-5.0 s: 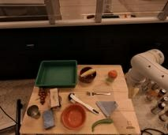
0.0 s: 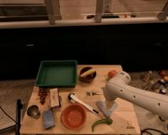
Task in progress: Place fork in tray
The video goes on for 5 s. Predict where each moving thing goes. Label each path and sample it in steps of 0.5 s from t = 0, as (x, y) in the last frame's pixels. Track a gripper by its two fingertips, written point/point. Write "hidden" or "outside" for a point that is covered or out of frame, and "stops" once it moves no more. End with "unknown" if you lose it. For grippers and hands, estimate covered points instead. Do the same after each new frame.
robot's right gripper: (108, 108)/(102, 90) (107, 109)/(101, 91) (105, 109)/(99, 91) (104, 106)/(100, 88) (103, 102)/(99, 86) (101, 100)/(98, 84) (98, 100)/(95, 85) (96, 96)/(94, 90) (95, 93)/(95, 93) stops

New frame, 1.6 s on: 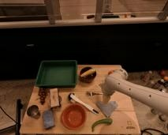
metal fork: (98, 94) (98, 94) (98, 94) (98, 94) (98, 93) (98, 93) (98, 93) (97, 91) (94, 89) (91, 87) (88, 85)
robot's right gripper: (104, 105)/(100, 88) (102, 102)/(99, 85) (100, 100)/(97, 84) (97, 99)/(95, 85) (96, 95)/(95, 91) (96, 94)/(95, 93) (96, 94)/(95, 93) (95, 93)/(95, 92) (94, 93)/(94, 92) (90, 88)/(89, 87) (88, 85)/(87, 84)

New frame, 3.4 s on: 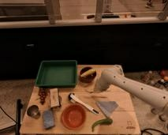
metal fork: (98, 91) (95, 89) (92, 88) (89, 86) (86, 84) (83, 82) (80, 80) (77, 79) (75, 77) (72, 75) (69, 73)
robot's right gripper: (95, 93)/(95, 92) (94, 93)/(94, 92) (91, 90)/(91, 89) (88, 86)/(88, 85) (86, 81)/(85, 80) (82, 76)/(81, 75) (77, 74)/(77, 73) (73, 73)/(73, 72) (71, 73)/(70, 72) (69, 74)/(69, 73) (68, 75)/(68, 74)

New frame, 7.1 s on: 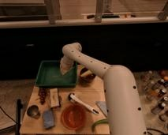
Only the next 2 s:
metal fork: (63, 74) (65, 79) stops
robot's right gripper: (67, 80)/(58, 69) (66, 79)/(56, 68) (65, 77)/(56, 66) (66, 76)/(58, 64) (69, 76)/(61, 63)

